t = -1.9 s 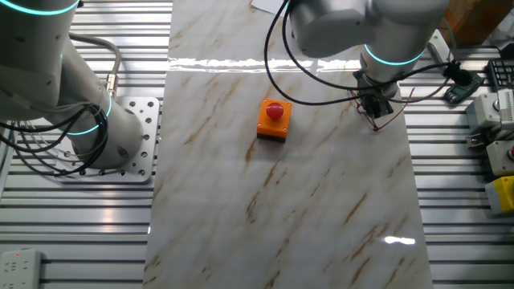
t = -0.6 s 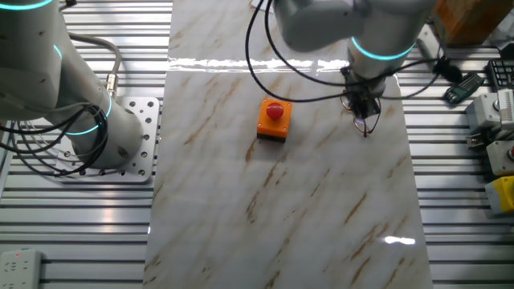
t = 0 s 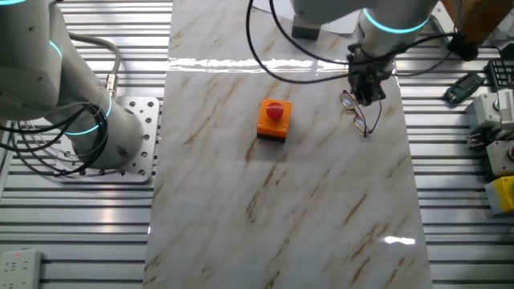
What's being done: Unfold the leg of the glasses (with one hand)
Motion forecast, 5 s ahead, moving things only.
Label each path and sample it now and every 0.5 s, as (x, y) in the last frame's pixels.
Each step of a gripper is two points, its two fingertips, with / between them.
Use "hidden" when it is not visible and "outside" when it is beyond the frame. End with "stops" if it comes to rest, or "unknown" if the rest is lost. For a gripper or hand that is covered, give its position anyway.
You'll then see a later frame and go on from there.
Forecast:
gripper: (354, 94)/(357, 101) (340, 89)/(342, 96) (332, 79)/(334, 86) (349, 63)/(351, 71) (355, 58)/(359, 65) (355, 64)/(361, 70) (353, 78)/(361, 81) (353, 87)/(361, 88) (352, 89)/(360, 90) (354, 95)/(362, 95) (353, 99)/(361, 100)

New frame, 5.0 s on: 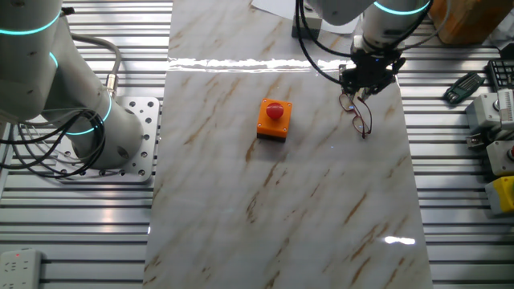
gripper: (353, 99)/(361, 99) (352, 102)/(360, 102) (352, 105)/(360, 105) (352, 109)/(360, 108) (354, 111)/(362, 111) (354, 112)/(362, 111) (354, 113)/(361, 113) (354, 113)/(362, 113) (356, 113)/(359, 113) stops

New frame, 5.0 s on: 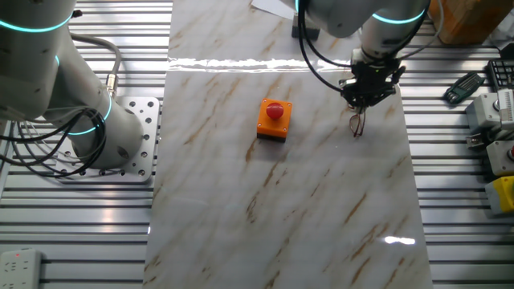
red-framed glasses: (357, 112) (357, 111) (357, 110) (357, 109) (357, 108) (355, 105) (354, 103) (352, 100) (351, 98) stops
gripper: (359, 112)/(359, 112) (360, 109)/(361, 109) (361, 108)/(361, 108) (361, 106)/(362, 106) (361, 102)/(362, 102) (361, 100)/(361, 100) (360, 95)/(361, 95) (360, 92)/(360, 92) (358, 89)/(358, 89) (357, 86)/(357, 86) (356, 84)/(356, 84)

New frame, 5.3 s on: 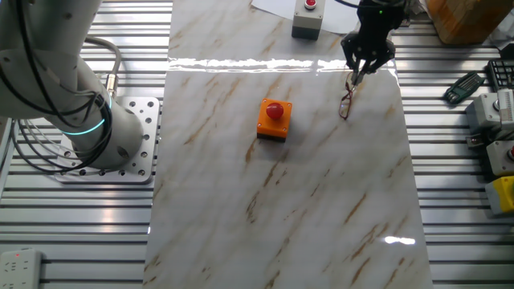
red-framed glasses: (348, 95) (347, 94) (346, 93) (345, 93) (344, 92) (340, 90) (337, 89) (335, 88) (333, 92) (332, 96) (340, 96)
gripper: (355, 84)/(355, 84) (354, 82)/(354, 82) (350, 82)/(351, 82) (350, 82)/(350, 82) (350, 79)/(350, 80) (348, 77)/(348, 77) (344, 74)/(345, 74) (343, 71)/(343, 72) (341, 78)/(341, 78) (341, 82)/(342, 82) (349, 80)/(350, 80)

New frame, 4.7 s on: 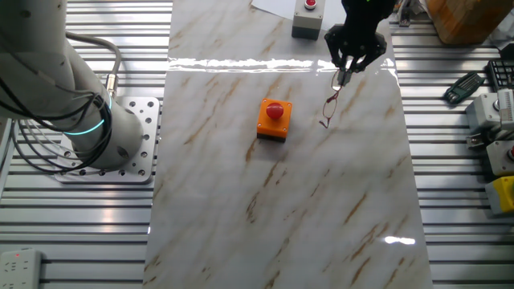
red-framed glasses: (333, 98) (345, 95) (349, 102) (351, 106) (351, 107) (351, 108) (351, 108) (345, 108) (342, 104) stops
gripper: (342, 83)/(342, 83) (355, 79)/(356, 79) (359, 88)/(359, 88) (361, 91)/(362, 91) (360, 93)/(360, 93) (360, 92)/(361, 93) (360, 92)/(360, 93) (359, 92)/(360, 92) (354, 88)/(366, 92) (350, 87)/(368, 93) (356, 86)/(372, 94)

